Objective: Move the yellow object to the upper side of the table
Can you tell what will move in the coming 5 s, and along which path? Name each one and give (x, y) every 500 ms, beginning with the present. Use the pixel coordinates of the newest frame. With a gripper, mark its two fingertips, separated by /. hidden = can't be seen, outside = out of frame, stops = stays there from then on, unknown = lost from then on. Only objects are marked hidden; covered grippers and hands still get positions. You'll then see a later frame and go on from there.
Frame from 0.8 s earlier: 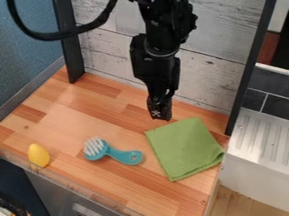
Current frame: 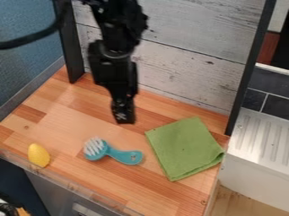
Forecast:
yellow toy corn: (39, 155) (39, 155) (39, 155) (39, 155) (39, 155) (39, 154) (38, 153) (42, 131) (82, 107) (126, 90) (145, 96)
black robot gripper: (126, 123)/(131, 101) (84, 141)/(89, 118) (42, 160)/(47, 135) (26, 169)/(31, 144) (28, 171)/(33, 147) (34, 161)/(37, 145) (34, 157)/(38, 144) (38, 136)/(42, 124) (79, 110)/(83, 99) (123, 91)/(126, 82) (143, 98)/(146, 89)

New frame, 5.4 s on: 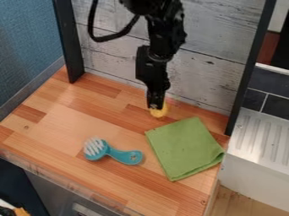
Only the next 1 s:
black robot gripper: (156, 109)/(158, 100) (155, 116)/(158, 101) (154, 123)/(160, 100)

